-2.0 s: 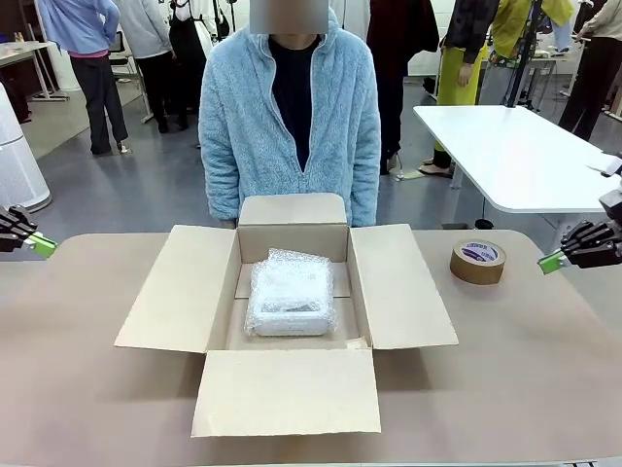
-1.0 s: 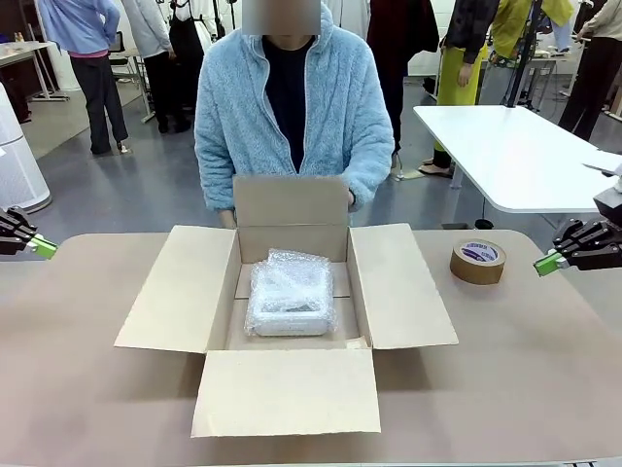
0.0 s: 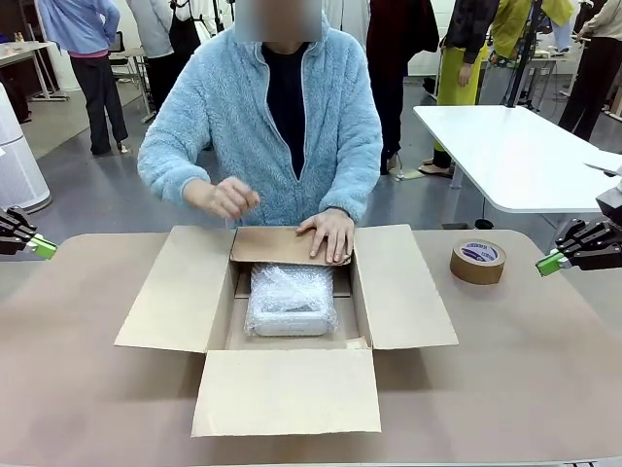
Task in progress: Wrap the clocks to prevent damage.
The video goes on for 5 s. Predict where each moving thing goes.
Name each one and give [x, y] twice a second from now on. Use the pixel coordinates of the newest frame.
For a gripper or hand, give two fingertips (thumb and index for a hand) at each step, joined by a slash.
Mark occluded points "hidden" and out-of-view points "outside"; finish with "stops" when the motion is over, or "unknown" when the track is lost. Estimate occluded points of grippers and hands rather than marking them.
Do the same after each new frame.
hand on the left: [259, 200]/[254, 205] [223, 340]/[197, 378] [249, 258]/[235, 290] [259, 260]/[243, 290] [269, 262]/[250, 290] [259, 244]/[248, 262] [246, 232]/[241, 241] [233, 234]/[228, 244] [232, 235]/[227, 245] [242, 234]/[237, 244] [244, 234]/[239, 244]
hand on the right: [296, 231]/[312, 257] [300, 235]/[313, 260] [300, 236]/[312, 261] [302, 250]/[326, 277] [304, 264]/[340, 293] [306, 266]/[343, 297] stops
robot's left gripper: [55, 256]/[55, 255] [55, 255]/[55, 255] [55, 255]/[55, 255] [55, 255]/[55, 255] [55, 255]/[55, 255] [59, 255]/[60, 255] [105, 265]/[105, 264] [138, 287]/[138, 287] [138, 287]/[138, 287] [153, 301]/[153, 300] [179, 280]/[179, 280]

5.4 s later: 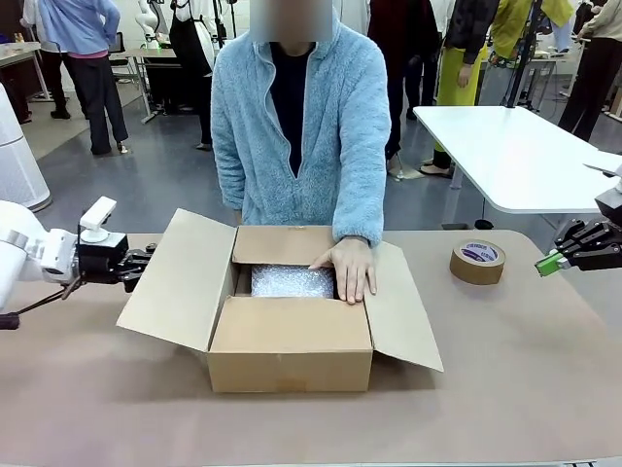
hand on the left: [246, 233]/[241, 243] [245, 233]/[240, 243] [245, 233]/[240, 243] [244, 233]/[239, 243] [241, 235]/[236, 245] [236, 238]/[231, 248] [231, 239]/[227, 248] [228, 239]/[224, 249] [240, 238]/[235, 247] [245, 236]/[240, 246] [249, 235]/[244, 245]
hand on the right: [310, 268]/[343, 300] [310, 268]/[342, 300] [310, 268]/[341, 300] [310, 268]/[340, 301] [354, 197]/[355, 207] [353, 233]/[358, 243] outside outside outside outside outside
robot's left gripper: [192, 273]/[192, 273] [225, 259]/[225, 259] [246, 266]/[246, 266] [247, 273]/[247, 272] stops
robot's right gripper: [540, 271]/[540, 271] [540, 271]/[541, 271] [540, 271]/[541, 271] [540, 271]/[541, 271] [540, 271]/[541, 271] [540, 271]/[541, 271] [525, 281]/[525, 281] [464, 291]/[464, 291] [426, 289]/[426, 290] [414, 271]/[414, 271] [368, 271]/[368, 271]

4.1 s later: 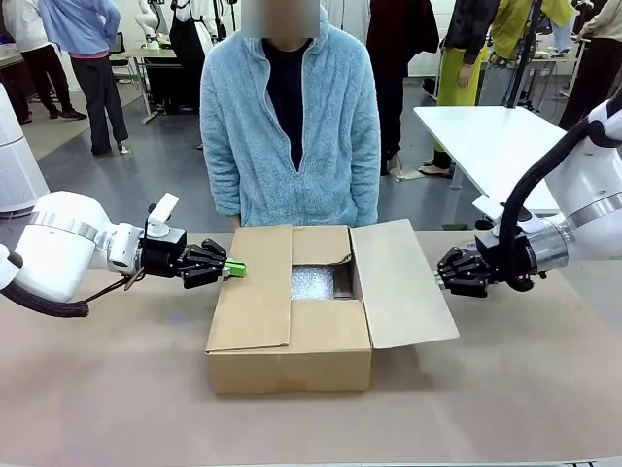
roll of brown packing tape: [478, 262] [478, 262] [478, 262] [478, 262] hidden hidden [328, 172] [313, 178] [295, 215] [289, 242] [292, 247]
hand on the left: [242, 237]/[237, 247] [246, 236]/[241, 246] [249, 235]/[245, 245] [252, 234]/[247, 244] [258, 231]/[253, 241] [272, 218]/[268, 229] [310, 168]/[312, 183] [299, 164]/[302, 176] [279, 219]/[280, 232] [280, 312]/[275, 324] [291, 346]/[290, 366]
hand on the right: outside outside outside [432, 232]/[450, 234] [440, 232]/[456, 238] [409, 208]/[420, 217] [345, 167]/[347, 175] [316, 163]/[318, 171] [289, 183]/[304, 199] [287, 210]/[304, 227] [290, 219]/[308, 235]
robot's right gripper: [421, 287]/[421, 287] [408, 270]/[408, 270] [362, 270]/[362, 270] [347, 270]/[348, 270] [340, 275]/[340, 275] stops

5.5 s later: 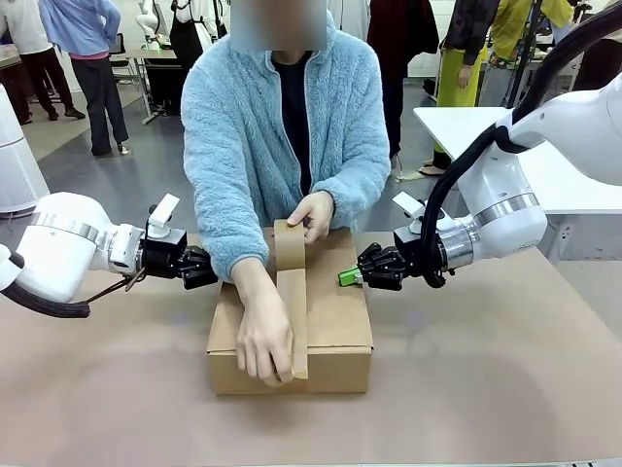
roll of brown packing tape: [290, 249] [290, 248] [292, 239] [290, 220] [289, 209] [292, 198] [293, 209] [294, 219] [295, 227] [298, 219] [358, 213]
hand on the left: [292, 362]/[290, 379] [316, 352]/[301, 363] [326, 337]/[302, 375] [328, 334]/[303, 375] [328, 332]/[303, 374] [328, 330]/[304, 373] [329, 315]/[308, 354] [331, 300]/[312, 336] [328, 270]/[316, 300] [313, 227]/[319, 246] [304, 225]/[320, 238]
hand on the right: [289, 223]/[306, 240] [288, 221]/[306, 239] [284, 210]/[304, 224] [285, 193]/[302, 208] [282, 181]/[300, 197] [290, 175]/[302, 190] [290, 189]/[304, 202] [291, 203]/[305, 213] [292, 214]/[306, 223] [296, 205]/[309, 217] [351, 201]/[365, 208]

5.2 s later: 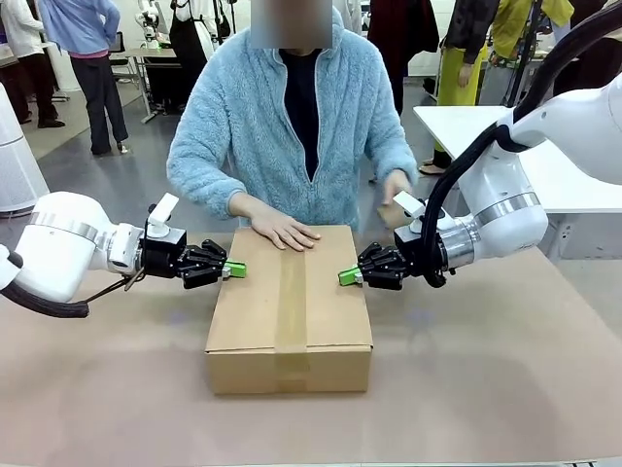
brown cardboard box: [290, 307] [290, 307] [290, 307] [290, 307] [290, 307] [290, 307] [290, 307] [290, 307] [289, 304] [288, 280] [300, 239]
roll of brown packing tape: [397, 212] [427, 230] [458, 248] [482, 263] stops
hand on the left: [301, 226]/[321, 237] [292, 224]/[303, 235] [283, 222]/[285, 233] [273, 221]/[268, 232] [260, 225]/[255, 236] [246, 230]/[241, 240] [240, 228]/[234, 237] [245, 219]/[239, 233] [238, 227]/[226, 257] [242, 209]/[225, 243] [252, 184]/[239, 216]
hand on the right: [386, 202]/[402, 205] [380, 212]/[394, 216] [375, 223]/[386, 228] [369, 231]/[378, 237] [363, 231]/[371, 238] [357, 231]/[364, 239] [349, 224]/[355, 232] [346, 211]/[352, 230] [349, 225]/[360, 260] [338, 205]/[354, 242] [338, 182]/[354, 210]
robot's left gripper: [246, 272]/[246, 272] [246, 272]/[246, 272] [246, 272]/[246, 272] [246, 272]/[246, 272] [241, 264]/[241, 264] [177, 197]/[177, 196] [158, 187]/[158, 187] [160, 189]/[160, 188] [159, 189]/[160, 188] [155, 189]/[158, 185] [146, 196]/[158, 177]
robot's right gripper: [340, 278]/[340, 278] [340, 278]/[340, 278] [340, 278]/[340, 278] [340, 278]/[340, 278] [344, 269]/[344, 269] [399, 199]/[399, 199] [422, 183]/[422, 183] [420, 183]/[421, 183] [421, 183]/[421, 183] [426, 169]/[431, 192] [422, 177]/[427, 196]

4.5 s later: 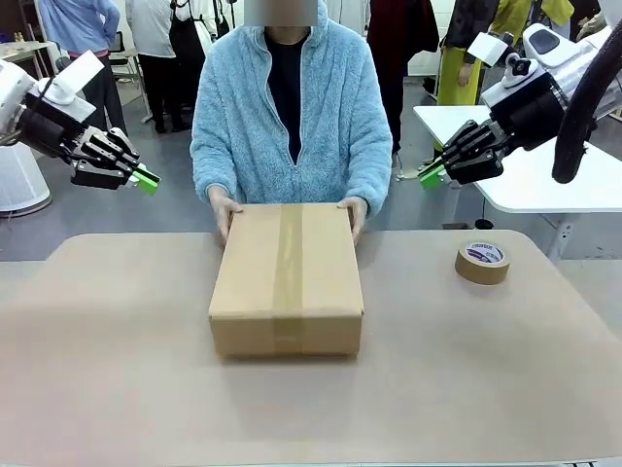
brown cardboard box: [288, 280] [300, 239] [344, 208] [400, 174] [449, 150] [498, 141] [513, 155] [531, 158] stops
hand on the left: [242, 209]/[225, 243] [252, 184]/[239, 216] [284, 168]/[281, 199] [344, 151]/[351, 180] [406, 140]/[418, 165] [464, 138]/[479, 161] [493, 144]/[503, 167] [514, 148]/[522, 167] [508, 150]/[518, 168] stops
hand on the right: [338, 205]/[354, 242] [338, 182]/[354, 210] [356, 162]/[372, 183] [387, 137]/[401, 155] [409, 122]/[423, 138] [437, 118]/[450, 132] [460, 122]/[470, 136] [484, 127]/[491, 141] [480, 132]/[489, 145] stops
robot's left gripper: [155, 189]/[158, 185] [146, 196]/[158, 177] [136, 202]/[157, 172] [134, 204]/[157, 173] [134, 172]/[149, 150] [116, 184]/[124, 165] stops
robot's right gripper: [426, 169]/[431, 192] [422, 177]/[427, 196] [426, 173]/[433, 199] [426, 173]/[433, 198] [443, 162]/[448, 185] [490, 179]/[488, 199] stops

